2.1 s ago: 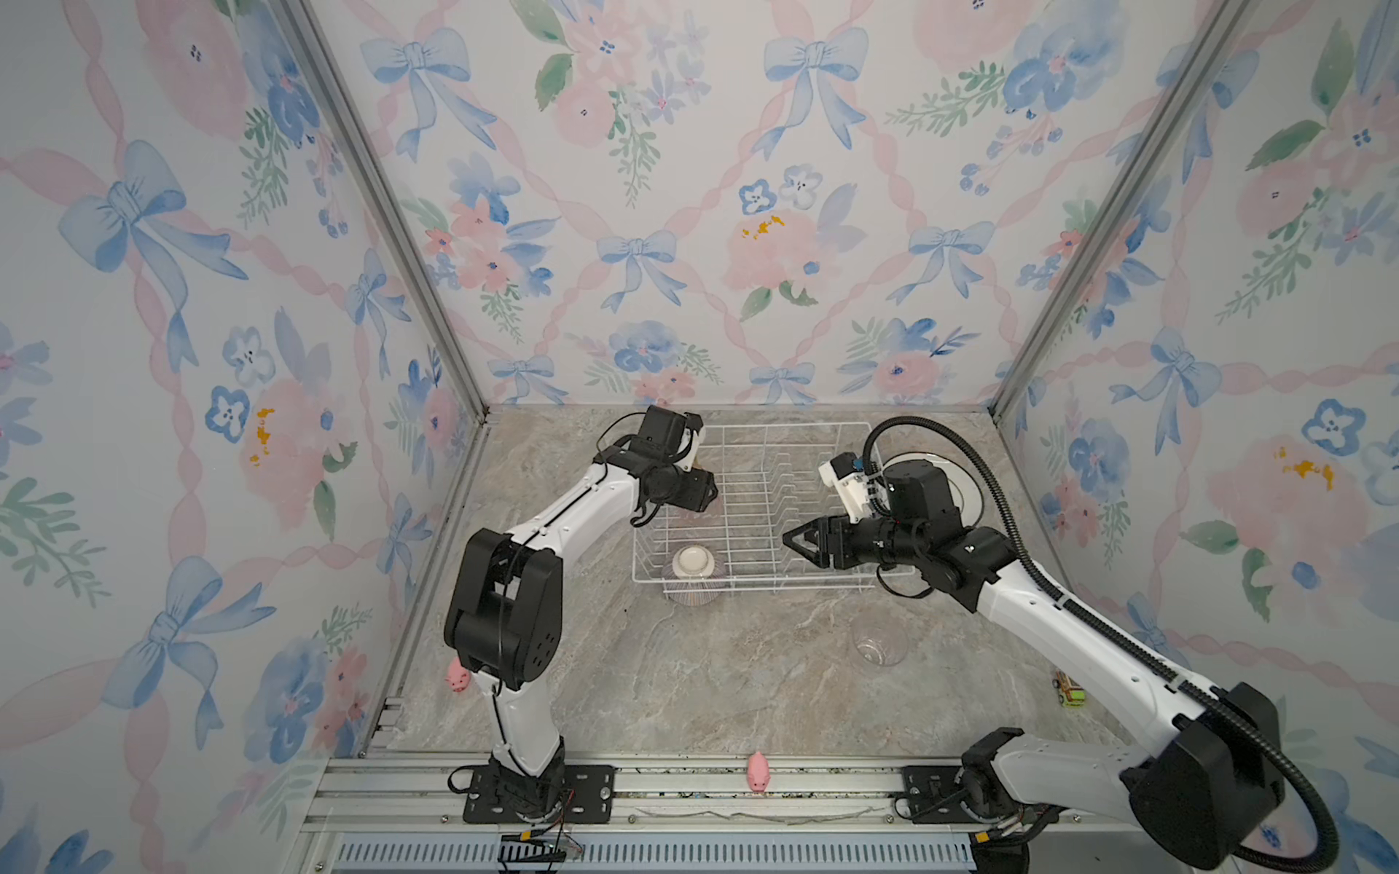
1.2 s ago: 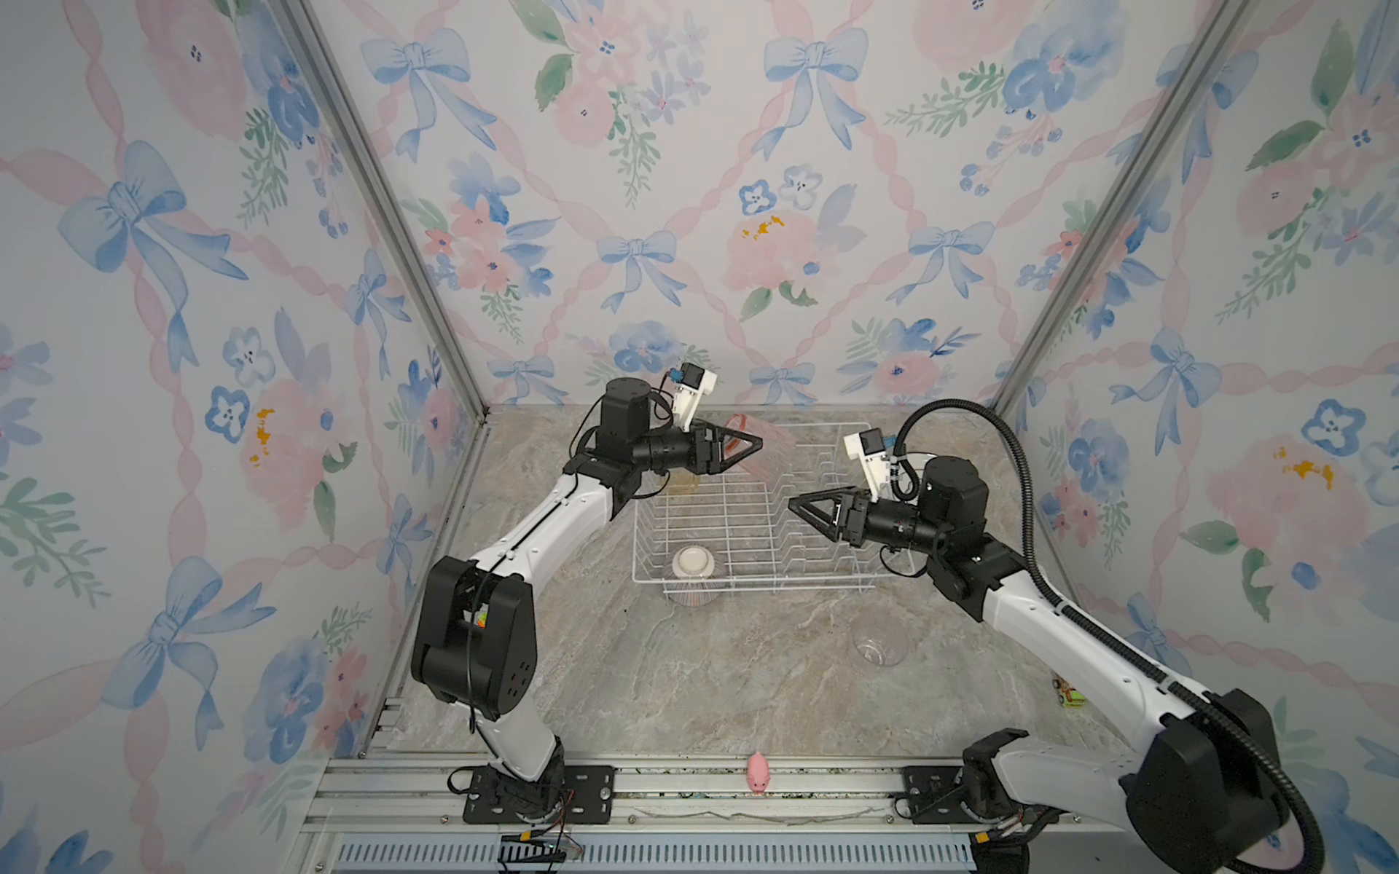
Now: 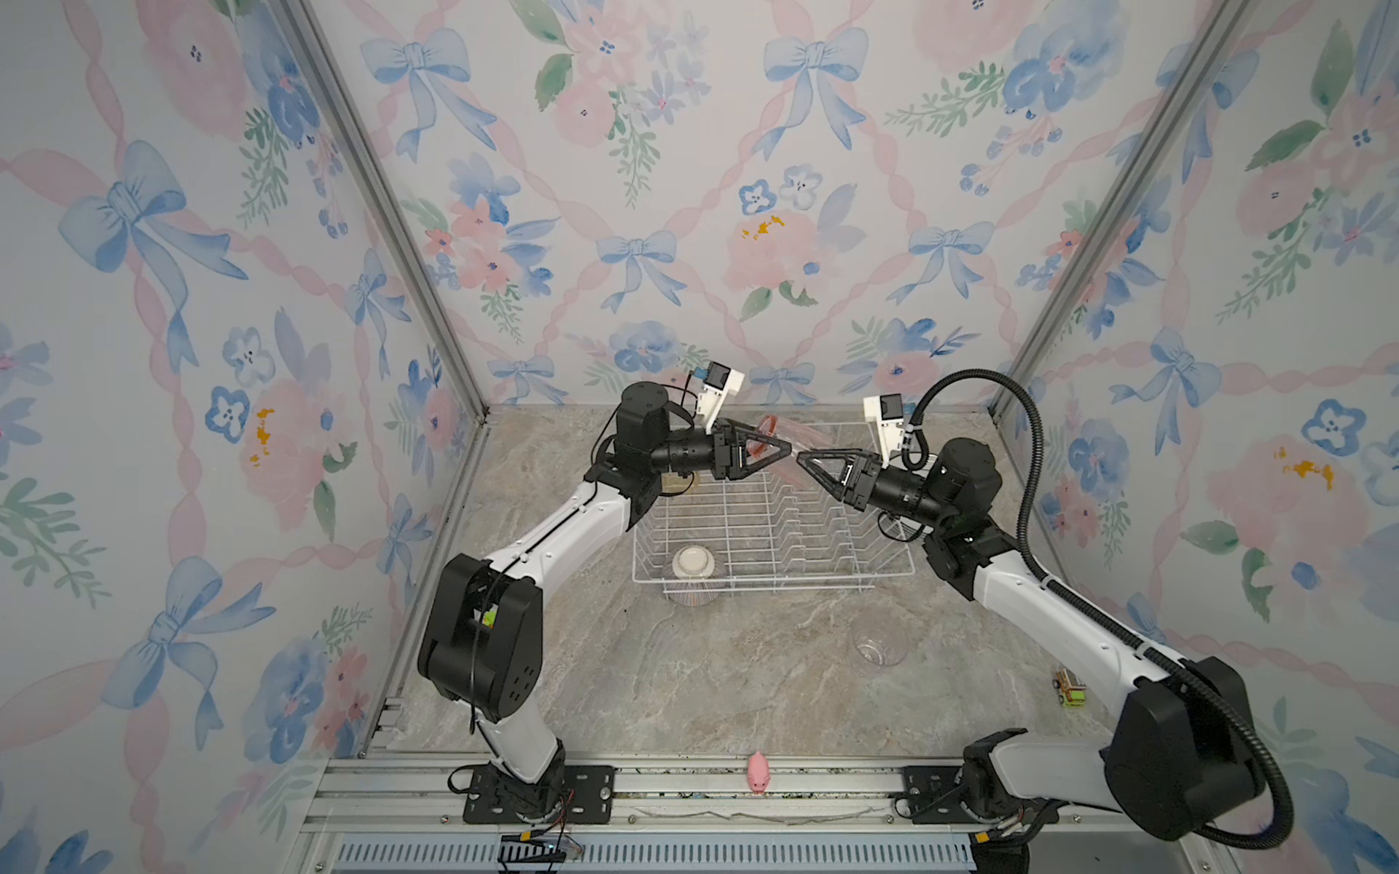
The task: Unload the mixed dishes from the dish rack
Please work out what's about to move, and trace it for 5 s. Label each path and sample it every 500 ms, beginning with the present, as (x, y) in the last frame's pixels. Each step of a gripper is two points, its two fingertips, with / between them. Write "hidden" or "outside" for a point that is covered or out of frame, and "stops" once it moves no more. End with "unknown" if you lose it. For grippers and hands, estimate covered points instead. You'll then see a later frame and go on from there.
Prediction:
pink translucent cup: (787, 439) (794, 439) (818, 448) (813, 540) hidden hidden hidden hidden hidden hidden (813, 640)
robot's left gripper: (778, 442)/(788, 450) (783, 443)/(792, 451) (738, 432)/(763, 446) (675, 441)/(727, 455) (664, 449)/(717, 461) (656, 448)/(710, 459) (655, 447)/(708, 458) (656, 455)/(709, 466) (656, 464)/(708, 473) (656, 471)/(707, 480) (654, 480)/(705, 489)
robot's right gripper: (800, 456)/(803, 454) (800, 455)/(800, 455) (820, 463)/(821, 462) (815, 607)/(816, 605) (791, 656)/(792, 654) (792, 669)/(793, 667) (797, 668)/(798, 666) (796, 670)/(803, 660) (792, 664)/(805, 646) (794, 654)/(810, 632) (818, 605)/(840, 584)

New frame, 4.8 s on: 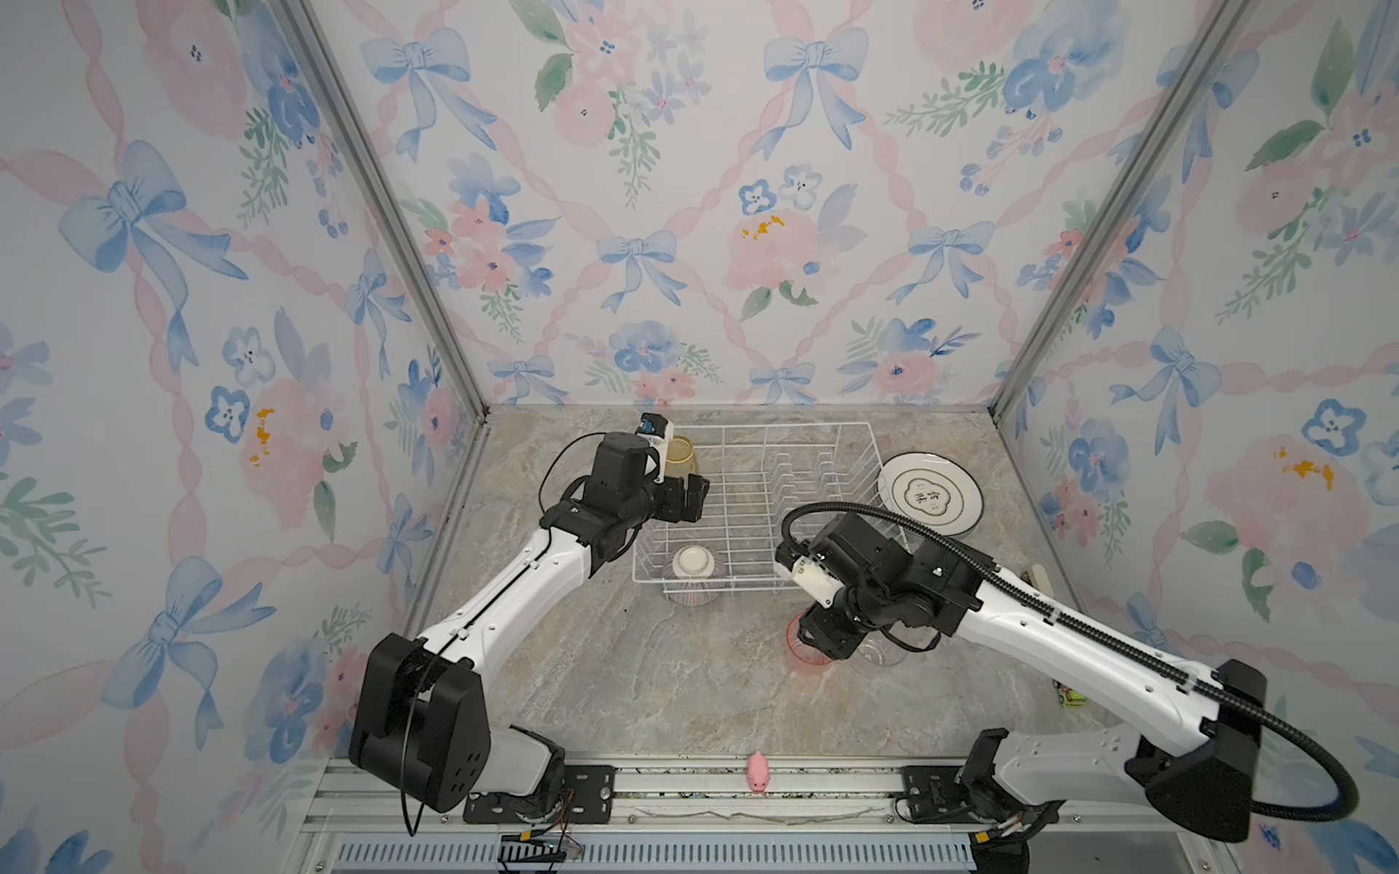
yellow translucent cup: (680, 465) (680, 465) (680, 465) (680, 465) (680, 465) (685, 464) (723, 453) (758, 443) (769, 440) (779, 439) (788, 440)
robot's left gripper: (655, 477)/(706, 485) (652, 465)/(703, 474) (654, 451)/(700, 460) (658, 457)/(701, 466) (666, 457)/(700, 466) (677, 458)/(705, 466) (704, 453)/(731, 459) (737, 438)/(758, 444) (749, 436)/(765, 441) (761, 441)/(776, 447) (770, 444)/(784, 449)
robot's right gripper: (802, 637)/(820, 616) (819, 589)/(843, 571) (820, 582)/(843, 565) (820, 576)/(843, 561) (819, 577)/(842, 562) (805, 563)/(826, 553) (781, 522)/(795, 521) (795, 500)/(802, 503) (803, 474)/(805, 478) (801, 464)/(800, 467) (794, 446)/(793, 446)

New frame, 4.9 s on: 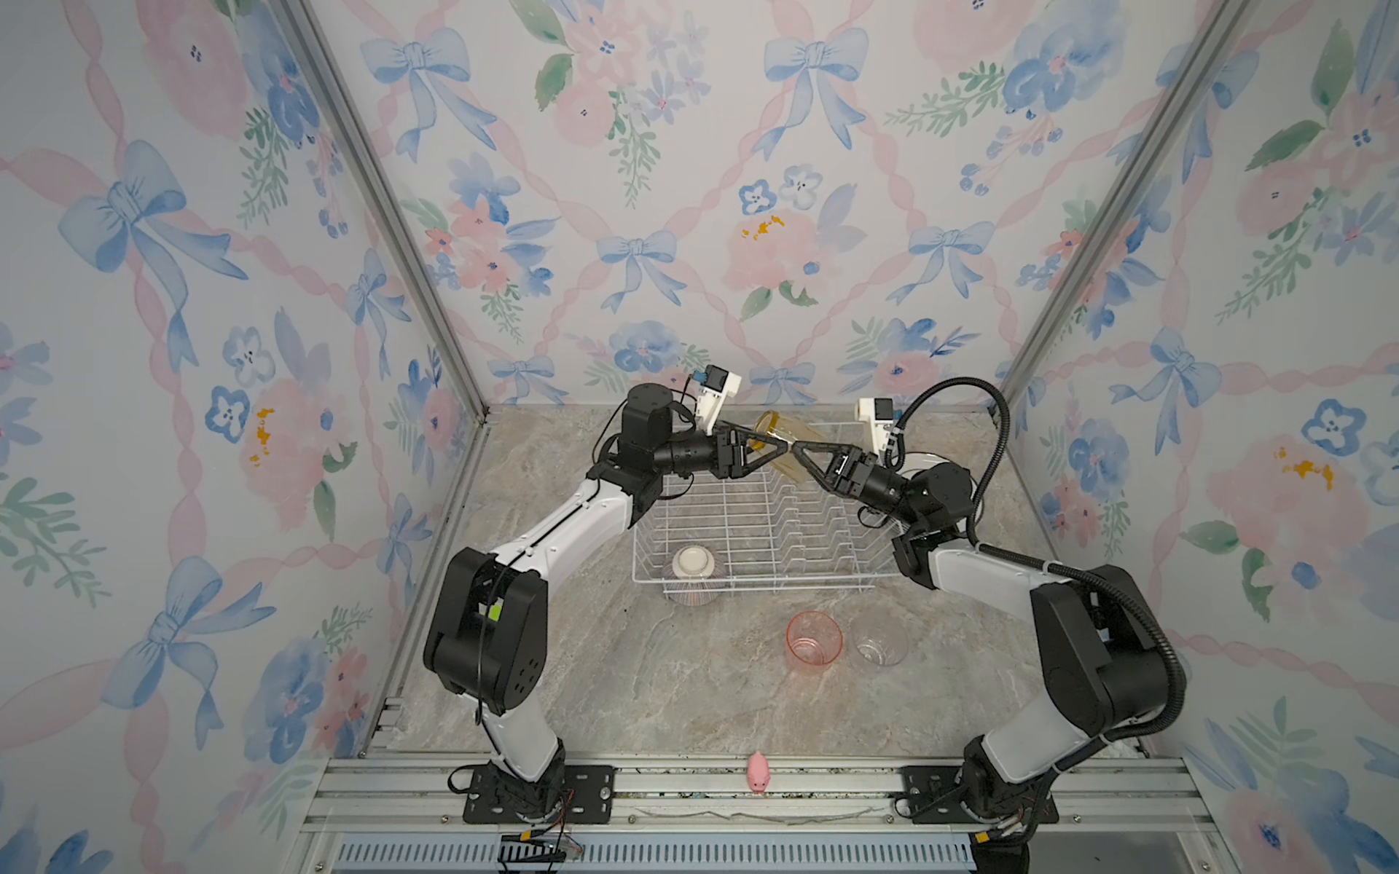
yellow translucent cup: (787, 439) (795, 447) (781, 520) hidden hidden hidden hidden hidden hidden (754, 640) (754, 640)
robot's left gripper: (770, 442)/(784, 448) (764, 444)/(787, 452) (664, 428)/(716, 438) (625, 436)/(684, 440) (625, 438)/(684, 442) (620, 439)/(680, 443) (625, 444)/(683, 448) (628, 449)/(686, 454) (629, 449)/(686, 454) (633, 464)/(688, 470) (660, 485)/(715, 500)
robot's right gripper: (794, 446)/(792, 447) (790, 450)/(790, 450) (772, 520)/(774, 518) (753, 640)/(754, 638) (739, 673)/(740, 671) (750, 674)/(750, 671) (752, 672)/(752, 669) (749, 674)/(750, 669) (746, 680)/(750, 658) (751, 640)/(758, 615) (808, 566)/(827, 540)

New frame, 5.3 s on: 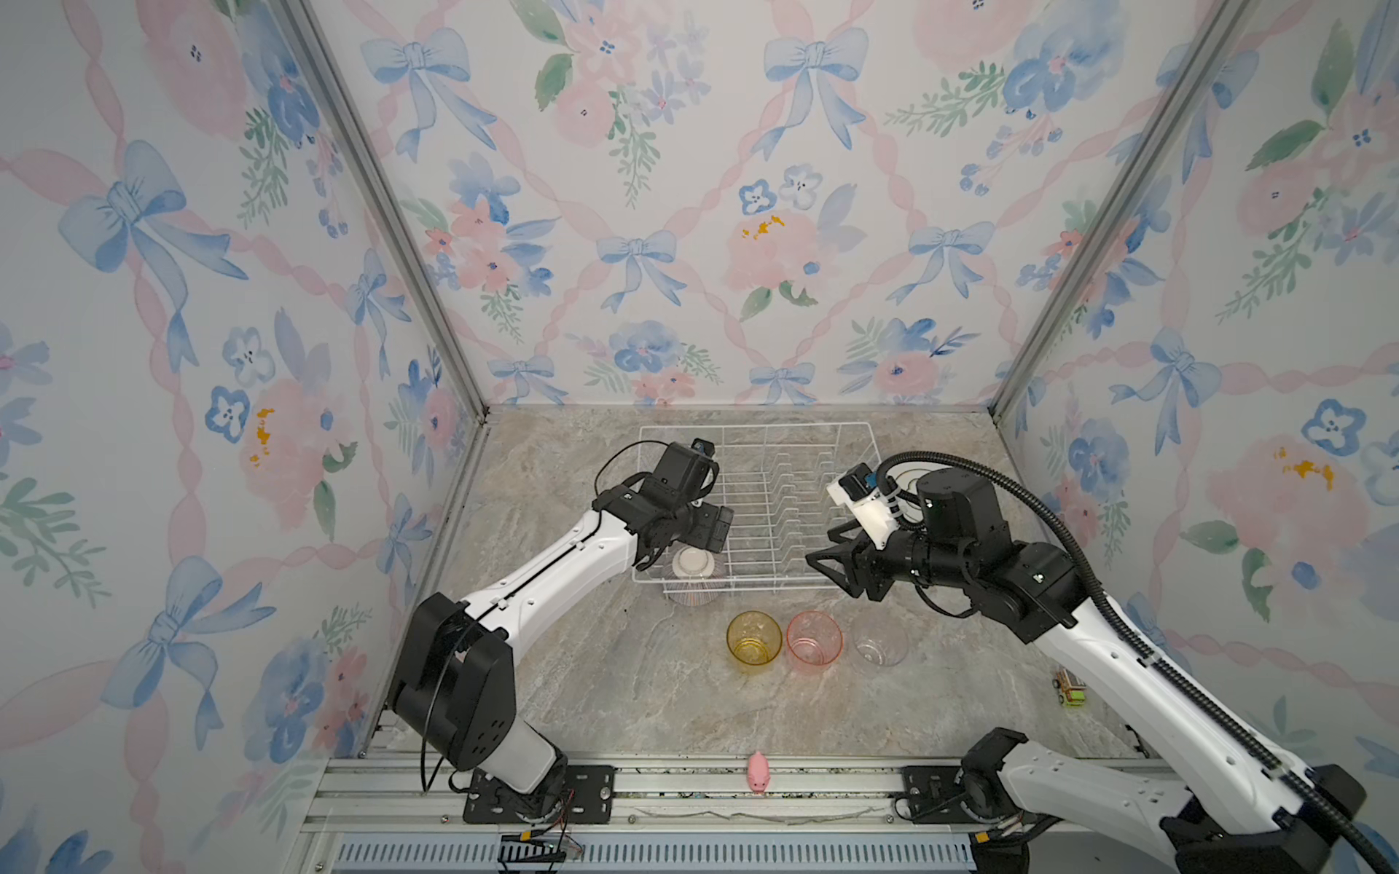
purple striped bowl: (693, 572) (693, 572) (693, 572) (693, 572) (693, 572) (693, 572) (693, 572) (694, 562) (701, 548) (711, 537) (720, 525)
robot's left gripper: (670, 507)/(722, 525) (672, 537)/(715, 553) (679, 554)/(713, 567) (681, 556)/(713, 567) (679, 556)/(708, 566) (676, 557)/(705, 568) (679, 559)/(703, 568) (681, 547)/(704, 556) (682, 531)/(704, 536) (689, 519)/(709, 521) (699, 511)/(717, 513)
robot's right gripper: (809, 558)/(829, 535) (813, 554)/(834, 533) (790, 542)/(810, 529) (761, 540)/(778, 533) (757, 537)/(774, 531) (757, 537)/(774, 531) (752, 541)/(769, 536) (743, 545)/(759, 543) (740, 543)/(755, 543) (736, 547)/(749, 549) (729, 539)/(738, 543)

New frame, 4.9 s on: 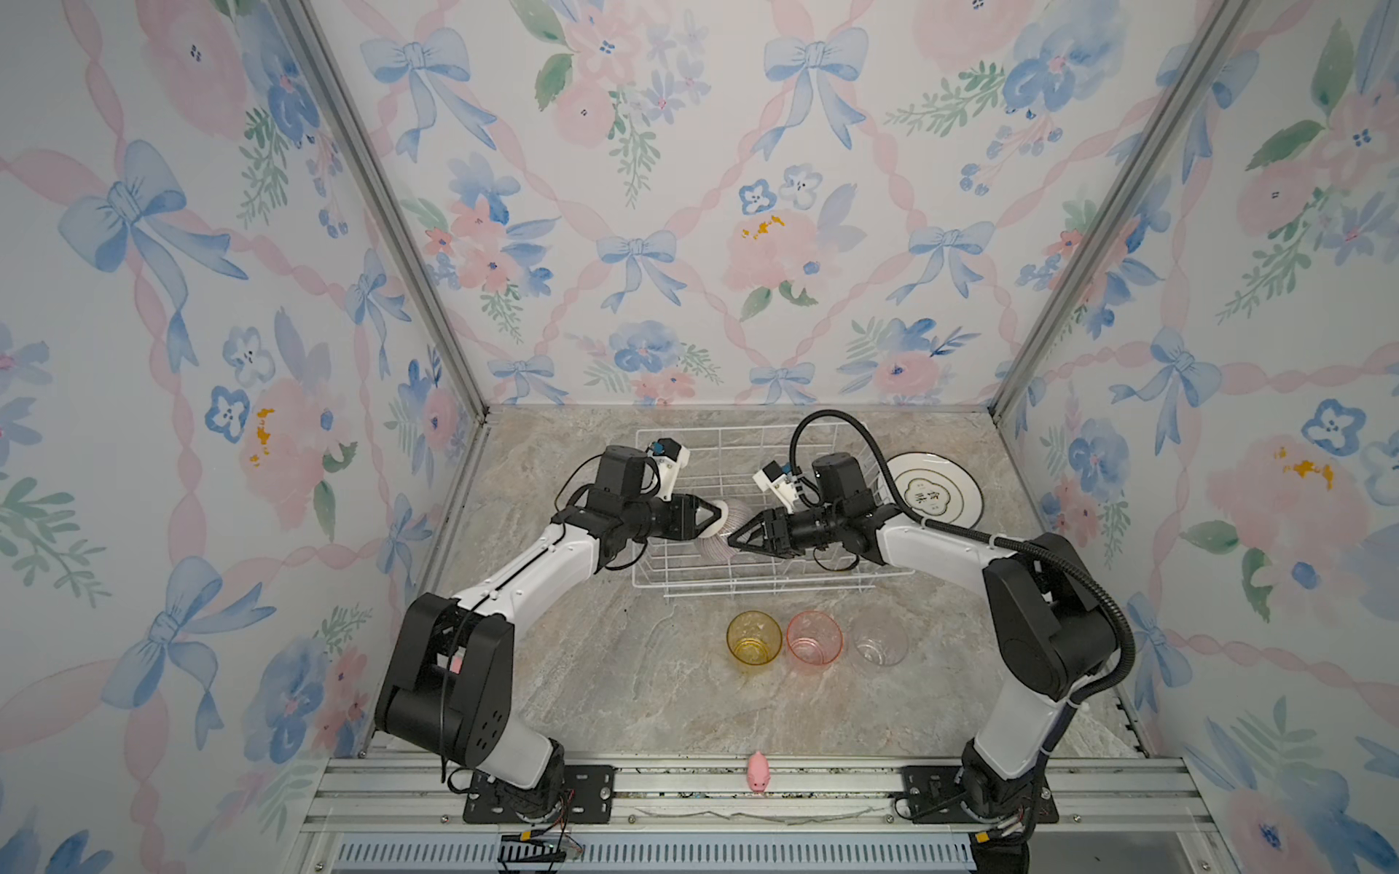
purple striped bowl: (719, 527) (726, 517) (733, 509) (735, 512) (738, 524) (731, 569) (689, 631) (680, 653) (681, 662) (684, 652) (684, 645)
robot's left gripper: (698, 513)/(717, 514) (703, 506)/(721, 507) (707, 501)/(719, 502) (685, 489)/(725, 493) (634, 465)/(686, 468) (586, 471)/(644, 464) (552, 471)/(612, 455) stops
robot's right gripper: (730, 541)/(740, 545) (729, 514)/(733, 519) (731, 503)/(731, 504) (731, 510)/(732, 510) (731, 545)/(733, 544) (726, 587)/(726, 586) (691, 683)/(690, 681) (686, 702)/(685, 699) (690, 705)/(689, 703) (694, 693)/(693, 691) (693, 684)/(692, 682)

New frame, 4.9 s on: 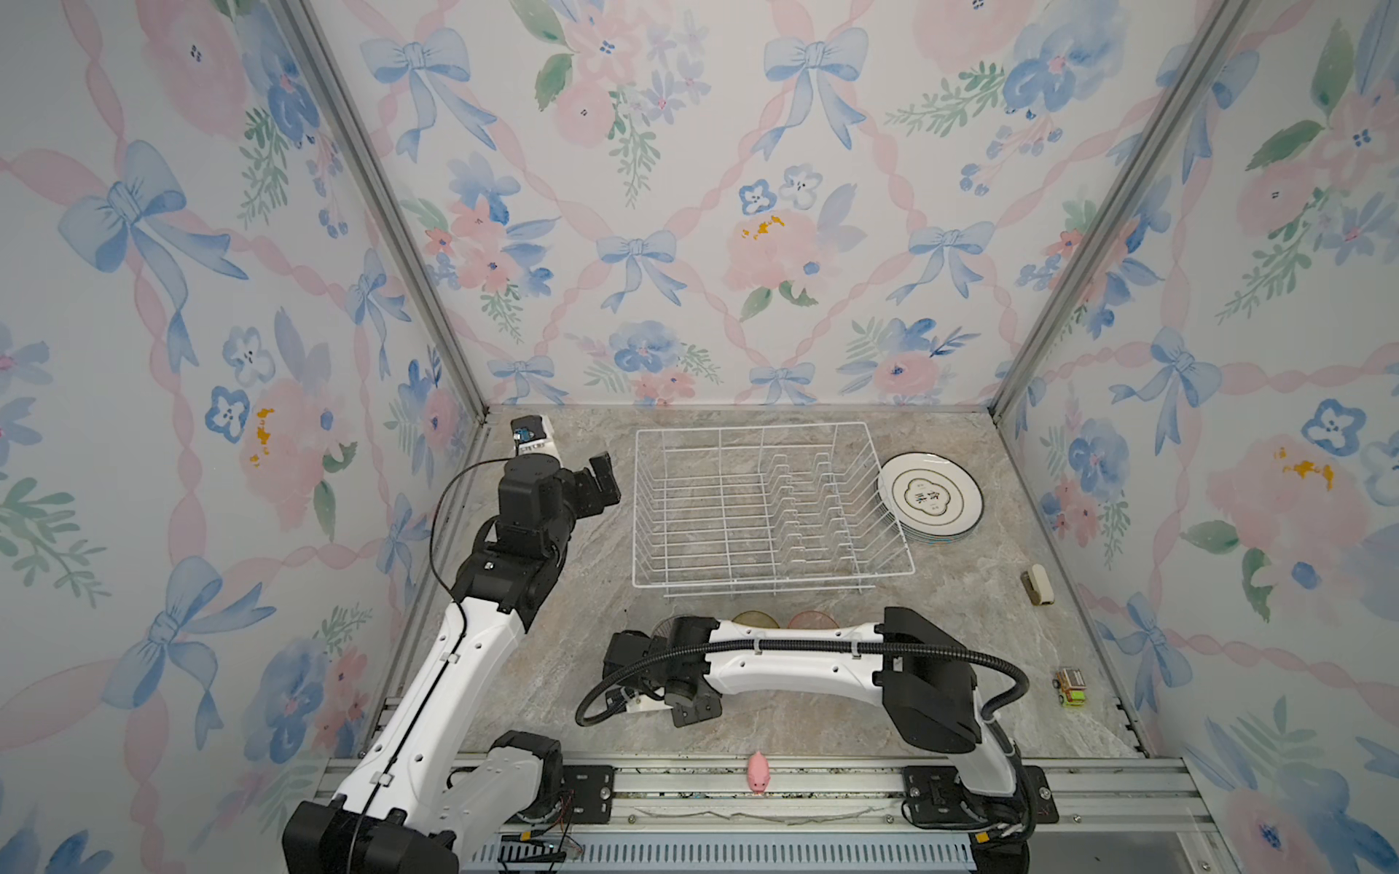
robot's left gripper: (547, 472)/(606, 457) (546, 472)/(605, 456) (547, 472)/(606, 457) (550, 472)/(608, 458) (556, 476)/(614, 466) (549, 494)/(606, 483) (537, 506)/(594, 497) (529, 546)/(584, 539) (533, 537)/(589, 532) stops
robot's right gripper: (693, 685)/(692, 683) (692, 682)/(692, 680) (691, 687)/(687, 669) (678, 679)/(674, 653) (707, 590)/(717, 558) (909, 471)/(938, 473) (964, 481)/(993, 492) (975, 484)/(1004, 497) (972, 504)/(1002, 518) (927, 529)/(962, 535) (924, 525)/(959, 529)

